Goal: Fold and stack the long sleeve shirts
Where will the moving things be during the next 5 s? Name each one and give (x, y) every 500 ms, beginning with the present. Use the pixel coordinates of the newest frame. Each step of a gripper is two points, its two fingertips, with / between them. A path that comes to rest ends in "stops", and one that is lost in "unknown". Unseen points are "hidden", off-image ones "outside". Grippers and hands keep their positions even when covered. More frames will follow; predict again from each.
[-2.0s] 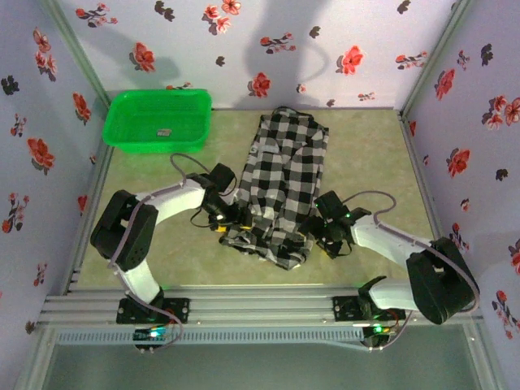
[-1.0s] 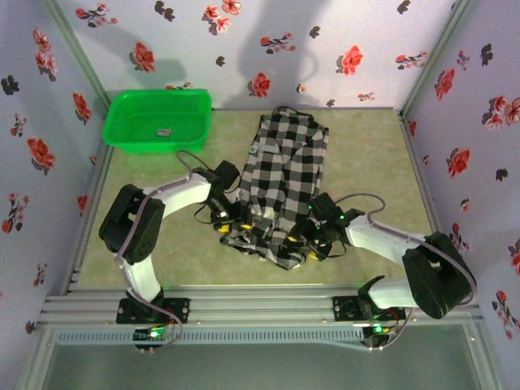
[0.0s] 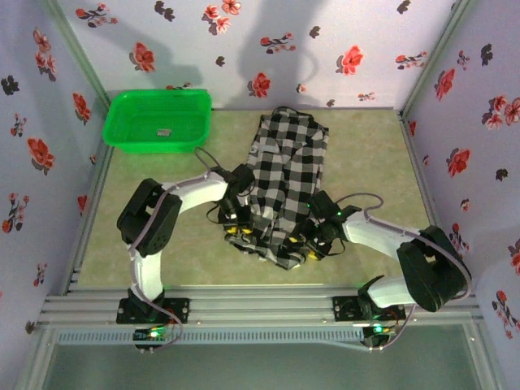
black and white plaid shirt: (281, 187) (282, 180) (284, 174) (285, 166) (286, 160) stops
robot's left gripper: (239, 232)/(247, 232) (244, 231)/(246, 231) (248, 219)/(249, 219) (254, 187)/(254, 187) (251, 177)/(252, 177) (254, 174)/(255, 174) (248, 167)/(258, 154) (224, 157)/(242, 146) (245, 193)/(245, 193) (258, 162)/(258, 162) (239, 146)/(257, 135)
robot's right gripper: (294, 240)/(308, 252) (296, 242)/(298, 243) (296, 222)/(296, 223) (310, 188)/(311, 188) (315, 174)/(315, 174) (314, 175)/(314, 175) (310, 153)/(319, 164) (322, 155)/(332, 164) (306, 190)/(306, 191) (299, 165)/(300, 166) (304, 135)/(310, 147)

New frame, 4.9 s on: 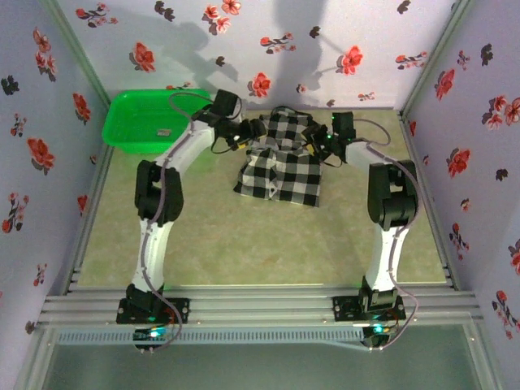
black and white plaid shirt: (284, 159) (284, 159) (270, 178) (256, 196) (254, 197) (253, 197) (254, 198) (255, 199) stops
robot's left gripper: (247, 143)/(263, 134) (239, 167)/(258, 159) (226, 191)/(248, 183) (198, 213)/(221, 199) (186, 230)/(207, 210) (198, 225)/(213, 205) (200, 225)/(216, 206) (204, 227)/(216, 212) (207, 222)/(215, 214) (217, 207)/(222, 203) (210, 212)/(212, 211)
robot's right gripper: (302, 136)/(307, 146) (301, 159)/(312, 167) (285, 193)/(296, 198) (237, 214)/(243, 229) (242, 154)/(252, 159) (240, 187)/(245, 188) (252, 195)/(255, 195) (253, 195)/(255, 196) stops

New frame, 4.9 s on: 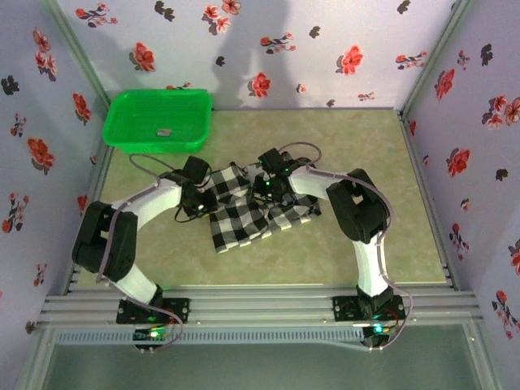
black and white plaid shirt: (258, 201) (257, 202) (258, 202) (255, 208) (251, 214) (252, 217) (258, 217) (263, 218) (269, 219) (274, 221) (277, 222)
robot's left gripper: (211, 211)/(213, 211) (204, 214)/(220, 206) (209, 215)/(219, 206) (209, 205)/(211, 204) (204, 197)/(206, 197) (208, 193)/(210, 194) (222, 186)/(223, 187) (243, 187)/(244, 188) (261, 193)/(262, 195) (270, 203)/(271, 204) (278, 208)/(281, 209)
robot's right gripper: (254, 198)/(256, 199) (254, 199)/(255, 200) (254, 200)/(255, 200) (253, 203)/(253, 204) (257, 209)/(258, 209) (259, 207)/(260, 207) (309, 189)/(310, 189) (322, 214)/(322, 214) stops

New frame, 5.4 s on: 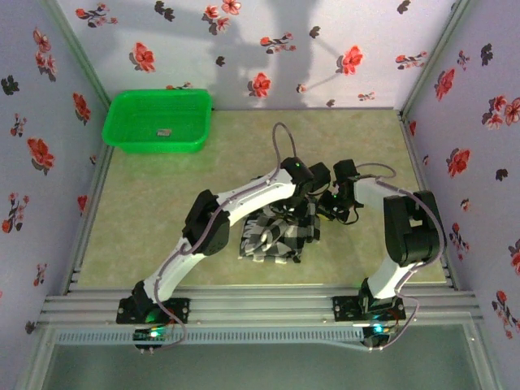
black and white plaid shirt: (279, 222) (282, 222) (283, 222) (283, 222) (283, 221) (285, 220) (289, 218) stops
robot's left gripper: (284, 216)/(287, 217) (292, 217)/(294, 218) (287, 213)/(305, 214) (258, 178)/(280, 173) (253, 196)/(275, 191) (268, 211)/(289, 206) (272, 215)/(293, 211) (270, 209)/(292, 203) (274, 230)/(290, 224) (278, 237)/(293, 233) (257, 189)/(279, 181)
robot's right gripper: (319, 216)/(319, 216) (319, 215)/(319, 216) (319, 213)/(323, 216) (309, 209)/(322, 216) (287, 246)/(297, 250) (298, 235)/(300, 235) (309, 239)/(313, 240) (311, 198)/(328, 203) (298, 182)/(308, 186) (287, 178)/(290, 180) (299, 157)/(317, 169)

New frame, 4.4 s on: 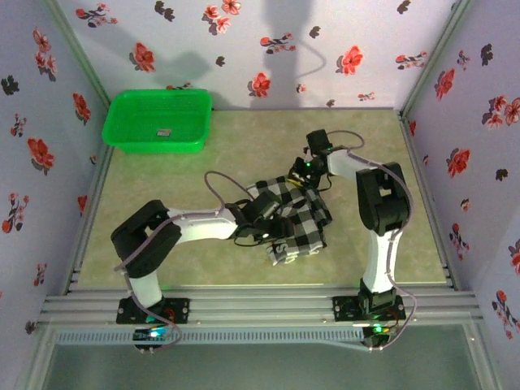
black and white plaid shirt: (292, 218) (291, 218) (290, 218) (291, 218) (291, 218) (291, 217) (296, 214) (347, 187) (314, 201) (298, 210) (299, 210)
robot's left gripper: (277, 237)/(291, 233) (266, 212)/(288, 205) (259, 196)/(280, 193) (261, 219)/(282, 214) (263, 219)/(284, 215) (262, 220)/(283, 216) (253, 211)/(274, 205) (218, 161)/(238, 152) (210, 186)/(230, 177) (197, 185)/(219, 174) (249, 213)/(263, 206)
robot's right gripper: (290, 179)/(293, 181) (287, 163)/(300, 172) (313, 199)/(338, 203) (303, 185)/(325, 188) (296, 190)/(317, 192) (291, 197)/(311, 198) (305, 205)/(306, 205) (354, 165)/(356, 165) (292, 195)/(293, 194) (238, 213)/(256, 211) (332, 196)/(337, 199)

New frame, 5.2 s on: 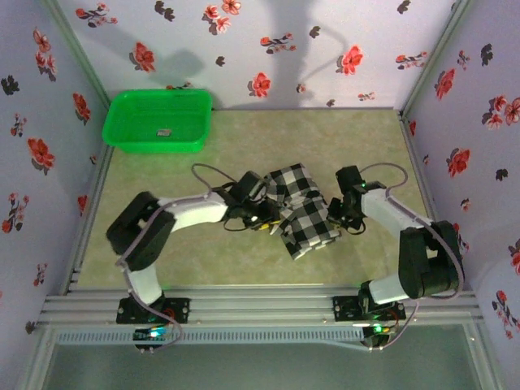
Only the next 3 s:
black and white plaid shirt: (300, 210) (301, 202) (265, 180) stops
robot's left gripper: (271, 223)/(278, 219) (284, 186)/(290, 183) (263, 129)/(276, 121) (181, 179)/(207, 167) (121, 214)/(148, 198) (144, 196)/(172, 192) (143, 183)/(171, 180)
robot's right gripper: (334, 221)/(337, 222) (311, 233)/(312, 234) (240, 207)/(241, 211) (258, 170)/(276, 186) (366, 195)/(395, 206) (358, 185)/(384, 193) (353, 177)/(380, 184)

